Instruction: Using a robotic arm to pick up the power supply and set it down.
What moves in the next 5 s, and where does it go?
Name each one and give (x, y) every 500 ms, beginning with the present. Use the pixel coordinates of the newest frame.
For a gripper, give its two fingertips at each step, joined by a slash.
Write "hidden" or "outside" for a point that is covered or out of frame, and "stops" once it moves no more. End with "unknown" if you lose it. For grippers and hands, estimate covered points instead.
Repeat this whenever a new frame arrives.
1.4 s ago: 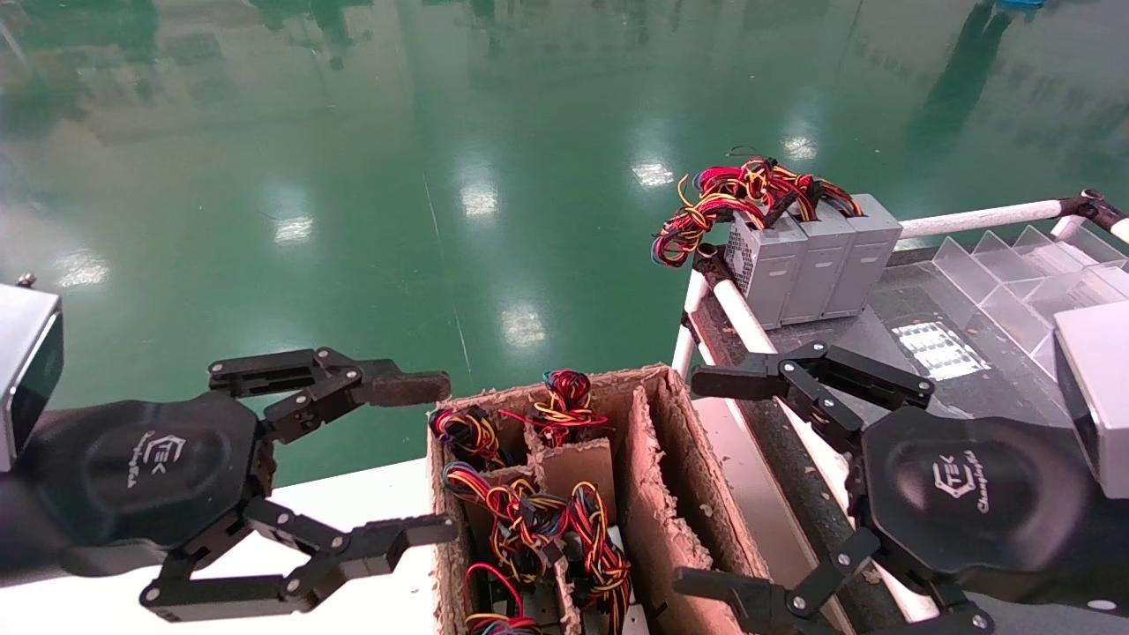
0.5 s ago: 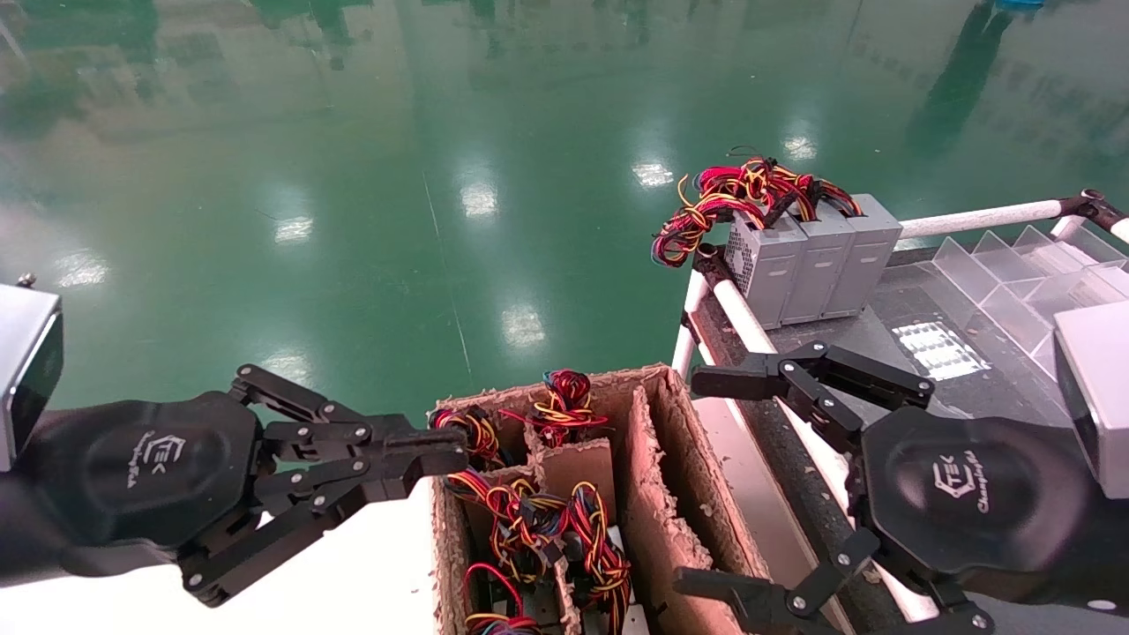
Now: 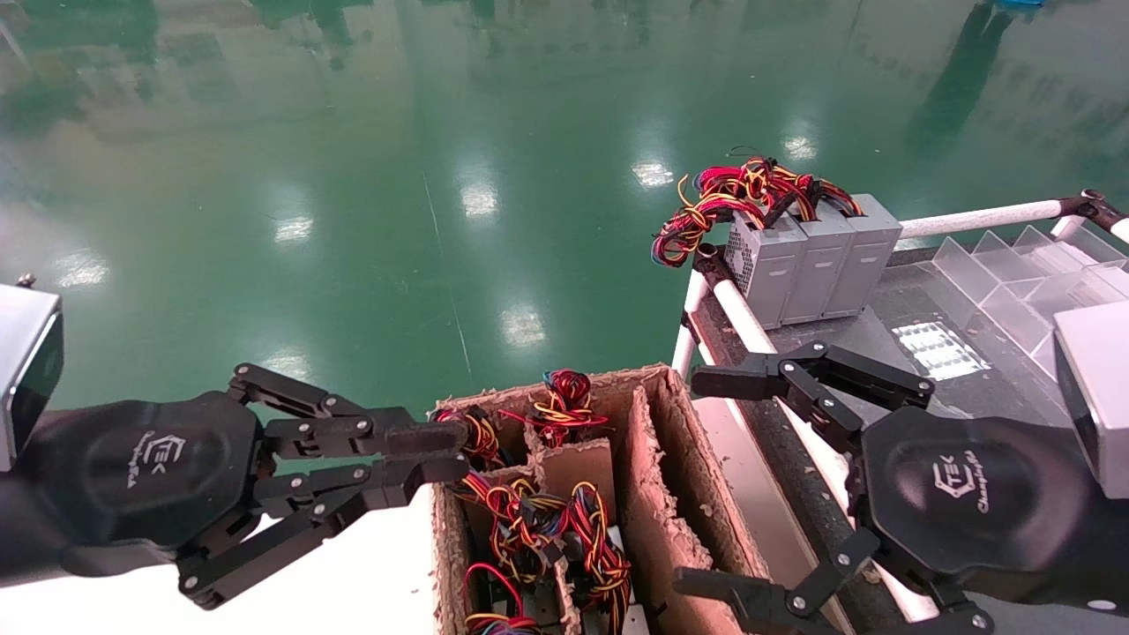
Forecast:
gray power supply with colored cables: hidden hidden hidden hidden hidden hidden hidden hidden (550, 621) (628, 553) (755, 450)
robot's left gripper: (467, 460)/(467, 444) (463, 485)/(463, 421) (446, 532)/(447, 387) (430, 558)/(434, 371) stops
robot's right gripper: (680, 576)/(690, 417) (659, 592)/(672, 450) outside/(577, 596) outside outside outside outside outside (544, 604)/(547, 591) (636, 469)/(638, 458) (815, 275)/(817, 267)

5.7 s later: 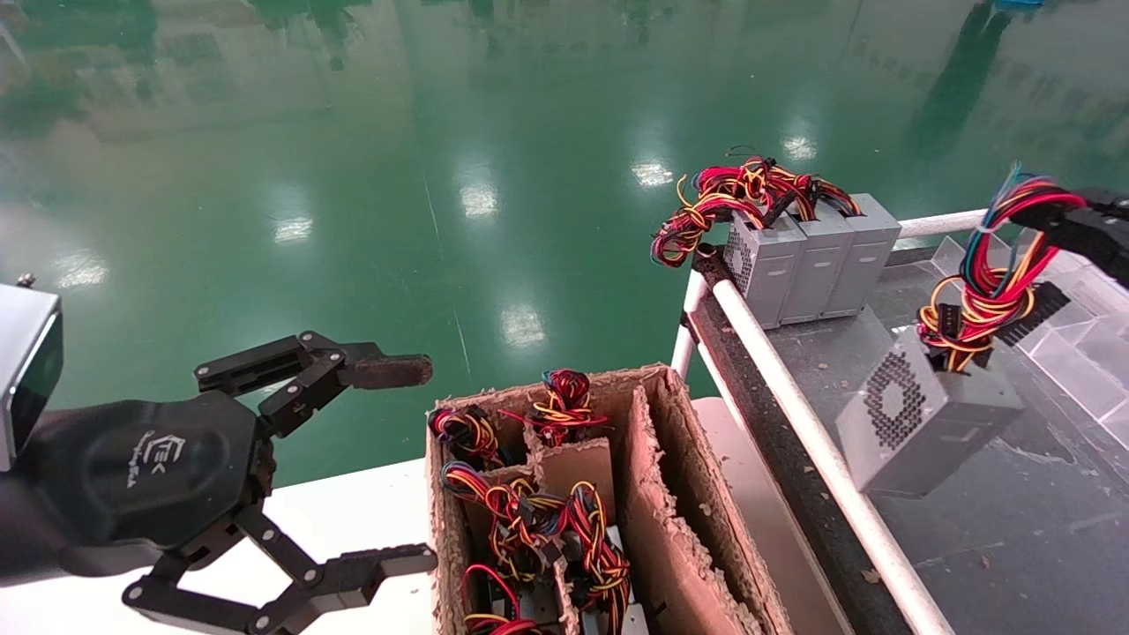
gray power supply with colored cables: (939, 379) (886, 339) (854, 317) (822, 296) (790, 275) (789, 286) stops
robot's right gripper: (988, 216)/(992, 211) (935, 206)/(939, 202) (855, 176)/(859, 173) (802, 155)/(806, 151) (793, 151)/(797, 148) (790, 165)/(798, 158) (796, 173)/(821, 151) (809, 145)/(856, 100) (795, 175)/(847, 116) (764, 241)/(808, 168) (719, 372)/(748, 271)

